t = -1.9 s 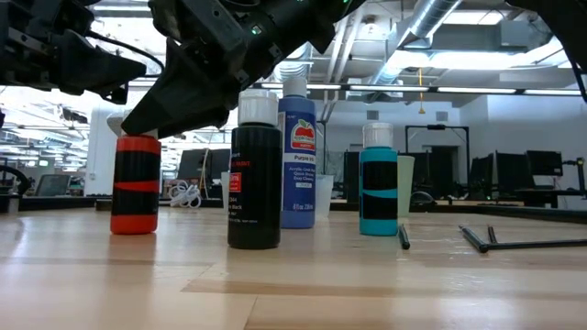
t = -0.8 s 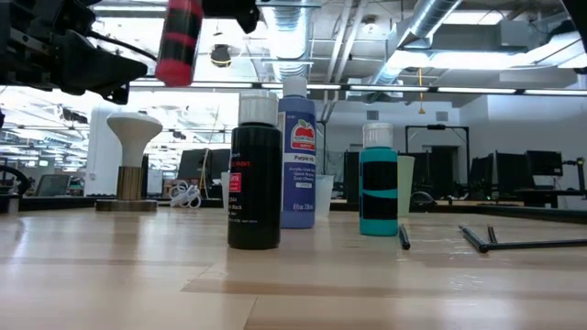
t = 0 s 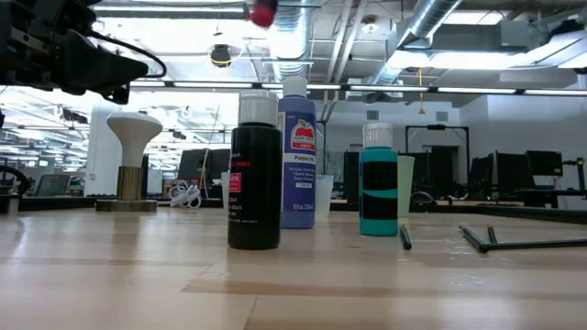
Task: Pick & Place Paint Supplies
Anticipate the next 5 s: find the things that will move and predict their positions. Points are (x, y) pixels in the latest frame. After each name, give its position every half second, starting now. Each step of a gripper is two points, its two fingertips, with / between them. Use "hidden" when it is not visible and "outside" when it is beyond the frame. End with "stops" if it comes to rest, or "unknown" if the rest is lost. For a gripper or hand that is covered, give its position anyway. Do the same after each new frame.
red paint bottle with black tape: (266, 2) (289, 93) hidden hidden hidden hidden hidden hidden hidden hidden hidden
robot's right gripper: outside (287, 71)/(289, 75) (281, 100)/(284, 104) (265, 134)/(269, 137) (261, 155)/(265, 158) (258, 166)/(262, 169) (256, 166)/(261, 169) (255, 163)/(263, 168) (269, 115)/(274, 123) (353, 14)/(349, 34) (320, 45)/(313, 67)

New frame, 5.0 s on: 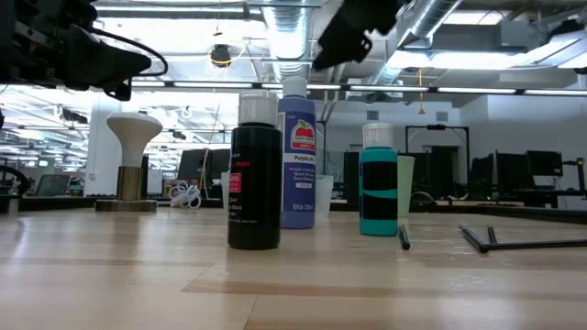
tall purple paint bottle: (295, 155) (293, 155) (293, 155) (296, 147) (304, 98) (305, 104) (303, 120) (296, 123) (292, 134) (290, 149) (288, 165)
robot's right gripper: (320, 45)/(313, 67) (286, 82)/(284, 101) (286, 85)/(284, 96) (286, 88)/(285, 94) (305, 26)/(306, 32) (299, 83)/(304, 87) (302, 77)/(306, 80) (291, 61)/(295, 65) (277, 102)/(281, 105) (282, 111)/(285, 115) (280, 121)/(284, 125)

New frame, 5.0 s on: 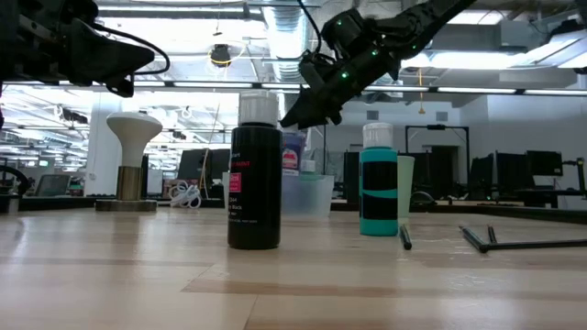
teal paint bottle with black tape: (378, 181) (378, 181) (378, 181) (378, 181) (378, 181) (378, 181) (378, 181) (378, 181) (378, 181) (377, 181) (362, 165)
robot's right gripper: (281, 125)/(285, 128) (274, 129)/(279, 133) (272, 127)/(280, 133) (271, 119)/(280, 126) (279, 111)/(287, 119) (350, 91)/(353, 102) (374, 78)/(367, 93) (373, 122)/(361, 131) (378, 134)/(366, 142) (376, 138)/(368, 143) (353, 129)/(348, 132)

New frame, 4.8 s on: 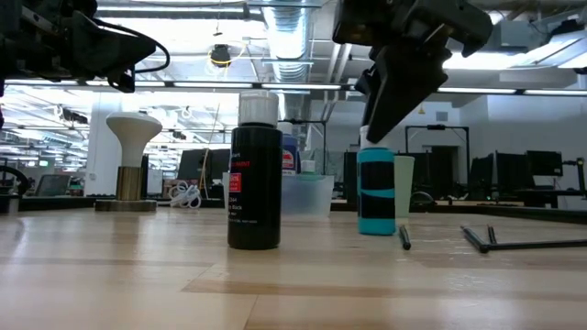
teal paint bottle with black tape: (376, 181) (346, 148) (315, 115) (314, 127) (314, 145) (314, 161) (309, 176) (307, 185) stops
robot's right gripper: (372, 139)/(366, 142) (322, 104)/(319, 107) (308, 77)/(307, 81) (310, 97)/(310, 100) (310, 123)/(311, 125) (312, 138)/(314, 140) (306, 155)/(308, 157) (302, 162)/(306, 163) (301, 122)/(307, 126) outside/(301, 14) (262, 0)/(241, 44)

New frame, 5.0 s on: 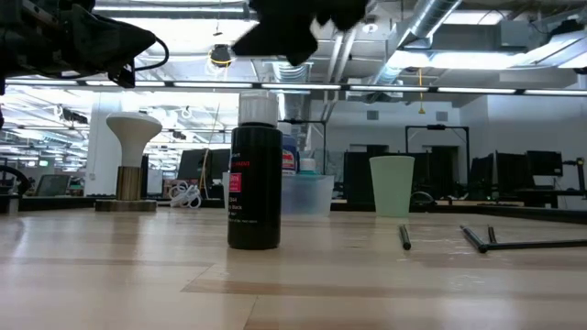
black paint bottle: (256, 171) (255, 171) (255, 162) (257, 117) (277, 116) (309, 145) (315, 163) (315, 177) (315, 185) stops
robot's right gripper: (262, 0)/(241, 44) (261, 72)/(242, 106) (263, 114)/(251, 131) (253, 114)/(249, 122) (306, 26)/(306, 33) (316, 114)/(319, 116) (312, 166)/(316, 167) (318, 144)/(325, 149) (432, 112)/(422, 121) outside/(549, 180) outside

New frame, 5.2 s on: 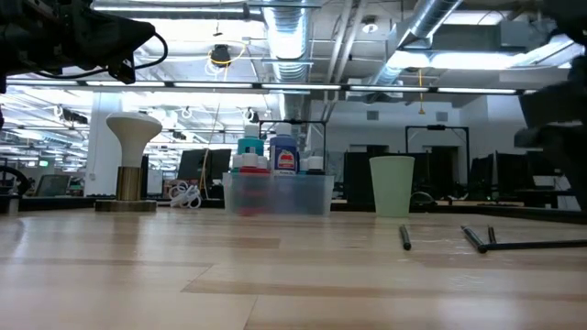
black paintbrush with dark bristles: (404, 236) (392, 234) (341, 227) (310, 219) (297, 216) stops
black paintbrush with silver ferrule: (472, 238) (460, 235) (410, 224) (407, 228) stops
black paintbrush with orange bristles: (492, 235) (488, 234) (473, 230) stops
black paintbrush with wide orange bristles: (546, 244) (541, 242) (513, 216) (473, 121) (409, 118) (411, 107) (415, 109) (415, 110) (411, 125) (405, 157) (405, 171)
robot's right gripper: outside outside outside (534, 125)/(534, 125) (444, 107)/(444, 107) (445, 92)/(445, 92) (441, 80)/(441, 80) (432, 82)/(432, 82) (425, 96)/(425, 96) (419, 110)/(417, 110) (433, 104)/(419, 95)

